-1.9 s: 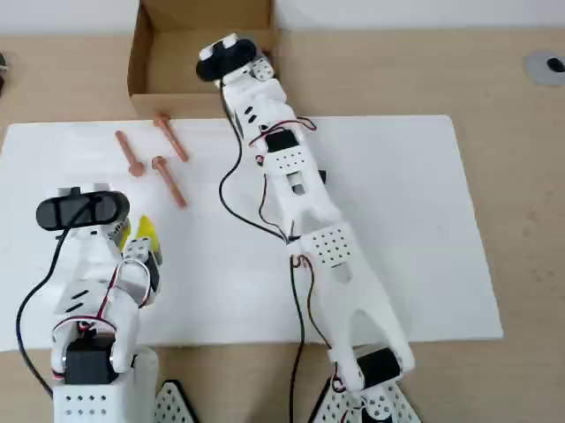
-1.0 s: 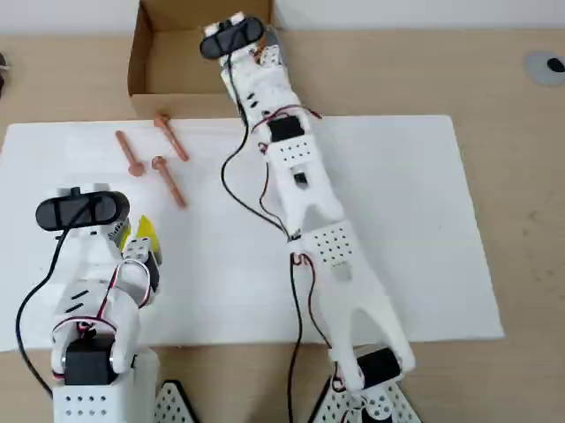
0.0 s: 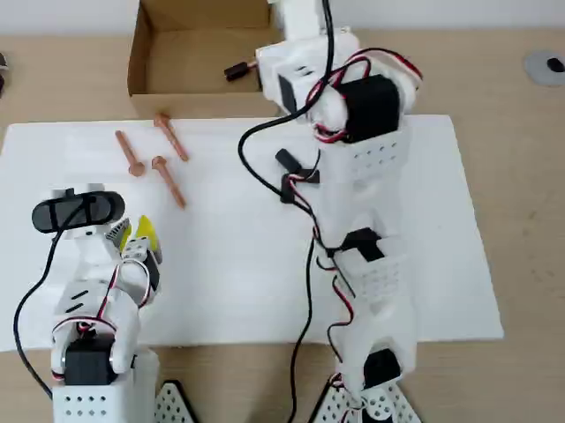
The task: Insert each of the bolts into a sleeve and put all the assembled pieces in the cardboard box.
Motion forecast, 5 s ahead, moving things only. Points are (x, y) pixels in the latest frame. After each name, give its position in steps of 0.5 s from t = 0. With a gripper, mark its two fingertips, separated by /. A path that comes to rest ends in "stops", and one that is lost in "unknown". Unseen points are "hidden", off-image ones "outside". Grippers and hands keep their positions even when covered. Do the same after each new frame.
left gripper: (129, 220)/(144, 214) (127, 220)/(142, 213) (126, 219)/(141, 212) (117, 217)/(132, 210) (111, 211)/(127, 203) (115, 210)/(132, 201) stops
right gripper: (283, 55)/(309, 47) (301, 99)/(325, 93) (318, 144)/(342, 139) (323, 185)/(346, 180) (297, 191)/(319, 184) (289, 187)/(312, 186) (278, 182)/(301, 180) (271, 180)/(295, 180) (274, 182)/(299, 182) (277, 185)/(302, 185) (278, 186)/(303, 186)

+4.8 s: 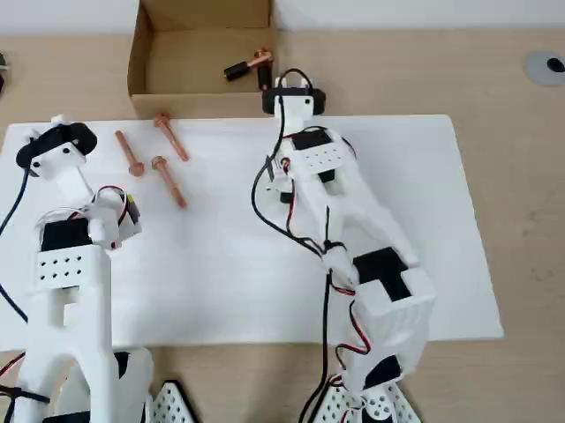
black sleeve: (288, 189) (288, 189) (288, 189) (289, 189) (288, 190) (287, 195) (283, 171) hidden hidden hidden hidden
left gripper: (115, 209)/(132, 199) (115, 209)/(132, 199) (115, 209)/(132, 199) (114, 207)/(131, 197) (112, 201)/(129, 191) (112, 200)/(129, 190) (112, 200)/(129, 190) (121, 195)/(139, 183) (133, 188)/(151, 174) (127, 191)/(148, 177) (113, 188)/(139, 177)
right gripper: (279, 186)/(304, 186) (276, 186)/(301, 186) (274, 187)/(300, 187) (277, 190)/(301, 189) (276, 194)/(299, 191) (277, 195)/(296, 191) (274, 170)/(293, 167) (277, 164)/(296, 159) (282, 165)/(300, 158) (297, 166)/(315, 159) (297, 166)/(315, 159)

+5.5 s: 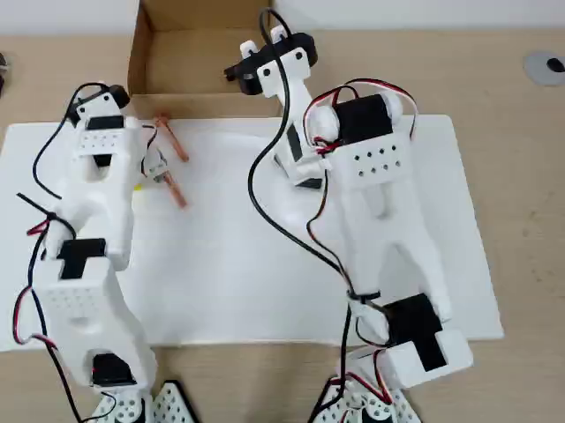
copper bolt: (169, 181) (173, 180) (178, 179) (180, 179) (178, 180) (175, 180) (161, 159) (130, 157) (112, 177) (124, 186) (170, 180)
black sleeve: hidden hidden hidden hidden hidden hidden hidden hidden (332, 169) (319, 186) (298, 195)
left gripper: (137, 188)/(162, 177) (147, 180)/(170, 169) (157, 171)/(179, 161) (162, 169)/(183, 158) (160, 175)/(181, 164) (161, 176)/(175, 168) (149, 150)/(161, 143) (117, 131)/(132, 124) (97, 153)/(112, 145) (109, 172)/(125, 164) (151, 168)/(172, 160)
right gripper: (297, 166)/(315, 159) (304, 164)/(323, 158) (312, 163)/(331, 157) (317, 162)/(335, 157) (317, 162)/(335, 157) (317, 162)/(335, 157) (320, 158)/(339, 153) (318, 127)/(342, 117) (319, 154)/(344, 143) (309, 193)/(332, 182) (288, 197)/(309, 186)

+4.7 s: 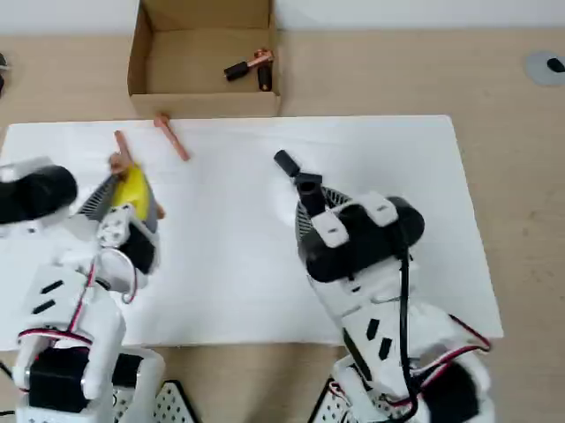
copper bolt: (135, 185) (186, 182) (210, 185) (214, 186) (220, 186) (225, 185) (229, 183) (232, 182) (234, 180) (235, 182) (235, 191)
black sleeve: (311, 197) (276, 210) (242, 232) (242, 230) (243, 227) (243, 224) stops
left gripper: (119, 172)/(136, 164) (167, 170)/(189, 163) (193, 173)/(214, 169) (197, 173)/(218, 170) (203, 171)/(224, 170) (209, 169)/(231, 171) (214, 167)/(236, 171) (216, 165)/(238, 170) (218, 163)/(240, 168) (219, 166)/(242, 171) (220, 175)/(241, 180)
right gripper: (301, 201)/(323, 189) (267, 213)/(286, 201) (234, 235)/(252, 224) (234, 234)/(252, 222) (235, 232)/(252, 219) (235, 230)/(252, 215) (236, 229)/(251, 213) (235, 228)/(251, 211) stops

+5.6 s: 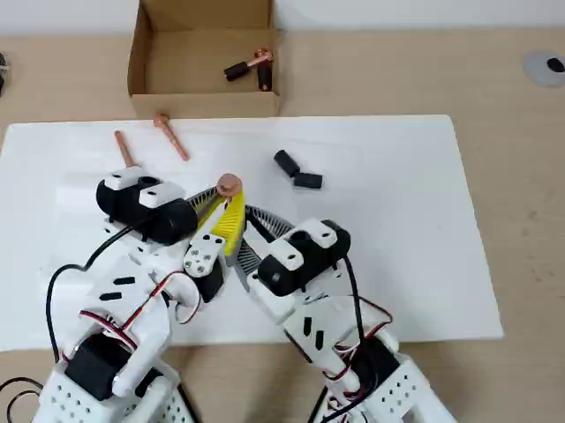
copper bolt: (235, 201) (236, 211) (238, 219) (245, 187) (252, 154) (256, 134) hidden hidden hidden hidden hidden
black sleeve: (241, 221) (240, 222) (238, 226) (246, 193) (253, 159) (258, 139) hidden hidden hidden hidden hidden
left gripper: (221, 187)/(241, 190) (222, 199)/(243, 205) (227, 230)/(252, 235) (171, 216)/(194, 216) (115, 203)/(136, 197) (85, 199)/(103, 190) (93, 211)/(110, 202) (96, 218)/(114, 208) stops
right gripper: (234, 226)/(249, 207) (234, 227)/(249, 209) (232, 228)/(249, 210) (238, 193)/(256, 177) (243, 158)/(263, 143) (242, 115)/(262, 103) (229, 67)/(246, 58) (223, 44)/(241, 36) (234, 43)/(256, 35) (237, 44)/(260, 35) (237, 44)/(262, 36)

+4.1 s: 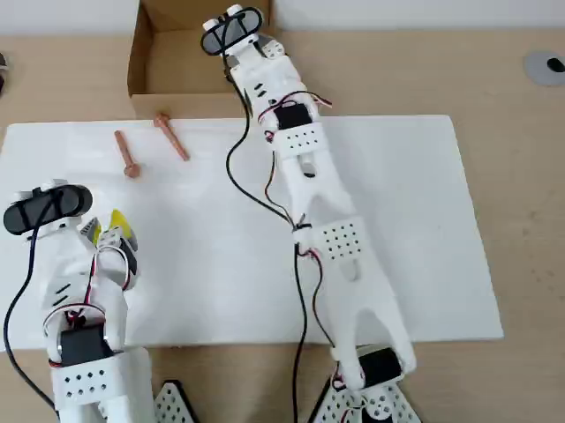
left gripper: (97, 218)/(115, 209) (97, 218)/(116, 210) (98, 219)/(117, 210) (107, 210)/(126, 204) (120, 198)/(142, 191) (120, 196)/(144, 176) (113, 202)/(138, 173) (107, 209)/(133, 179) stops
right gripper: (237, 43)/(259, 34) (237, 44)/(260, 35) (237, 45)/(262, 36) (255, 64)/(281, 55) (279, 128)/(303, 118) (295, 167)/(313, 153) (304, 176)/(315, 157) (310, 185)/(315, 162) (309, 188)/(313, 165) (307, 190)/(310, 167) (307, 190)/(310, 169)

